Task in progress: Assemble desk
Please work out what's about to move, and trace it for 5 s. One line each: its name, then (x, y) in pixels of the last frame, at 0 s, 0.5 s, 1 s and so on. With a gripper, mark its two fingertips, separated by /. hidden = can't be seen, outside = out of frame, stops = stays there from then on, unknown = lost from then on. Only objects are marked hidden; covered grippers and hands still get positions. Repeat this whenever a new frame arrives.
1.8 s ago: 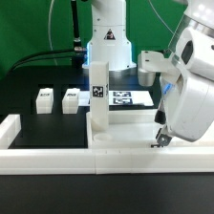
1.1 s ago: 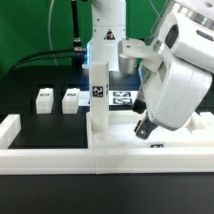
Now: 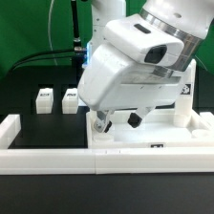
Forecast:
gripper: (105, 129)/(131, 124) (79, 114)/(118, 118) (39, 104)/(81, 116) (10, 98)/(48, 108) (9, 97)/(46, 107) (20, 85)/(49, 93) (21, 86)/(49, 94) (25, 91)/(49, 98) (27, 89)/(51, 96) (28, 82)/(53, 89) (37, 85)/(63, 89)

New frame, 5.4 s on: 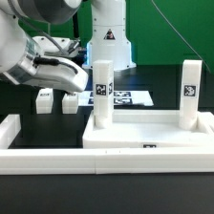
white desk top: (148, 131) (148, 131) (148, 131) (148, 131) (148, 131) (149, 131) (152, 132) stops
gripper: (42, 86)/(68, 90) (47, 90)/(72, 93) (46, 88)/(72, 91) (51, 88)/(75, 93) (53, 84)/(77, 88) (49, 79)/(74, 83) (52, 83)/(78, 82) (55, 88)/(80, 88) (57, 90)/(83, 90) (60, 94)/(85, 96) (59, 94)/(84, 98)

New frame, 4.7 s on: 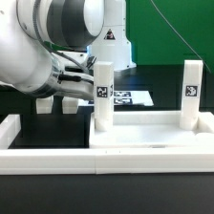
white desk leg: (71, 101) (71, 101) (69, 101) (67, 95) (64, 86) (61, 78) (56, 65) (60, 60) (97, 56) (118, 54) (125, 56)
gripper: (60, 94)/(85, 97) (59, 95)/(83, 98) (62, 97)/(78, 99) (63, 97)/(74, 99) (56, 77)/(67, 76) (53, 75)/(65, 74) (48, 57)/(61, 55) (51, 53)/(64, 51) (91, 45)/(103, 43) (105, 47)/(118, 46) (120, 47)/(136, 46)

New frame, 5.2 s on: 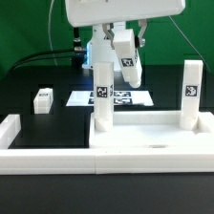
white desk leg: (127, 58) (140, 62) (152, 66) (160, 71) (174, 74) (194, 75) (204, 80) (205, 86) (207, 93) (209, 96) (209, 97)
gripper: (120, 48)/(136, 46) (136, 47)/(154, 45) (139, 50)/(158, 49) (149, 58)/(168, 57) (172, 60)/(192, 59) (189, 61)/(209, 59) (194, 67)/outside (203, 77)/outside (198, 79)/outside (200, 79)/outside (200, 80)/outside

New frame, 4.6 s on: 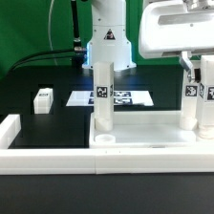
white desk leg: (209, 96) (208, 98) (208, 100) (207, 102) stops
gripper: (201, 79)/outside (200, 81)/outside (199, 84)/outside (197, 86)/outside (197, 85)/outside (197, 85)/outside (198, 84)/outside (189, 84)/outside (188, 65)/outside (188, 48)/outside (189, 58)/outside

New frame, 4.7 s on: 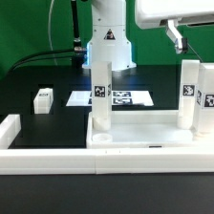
gripper: (188, 50)/outside (184, 60)/outside (183, 69)/outside (188, 76)/outside (193, 78)/outside (200, 78)/outside (200, 79)/outside (202, 79)/outside (199, 79)/outside (193, 80)/outside (189, 83)/outside

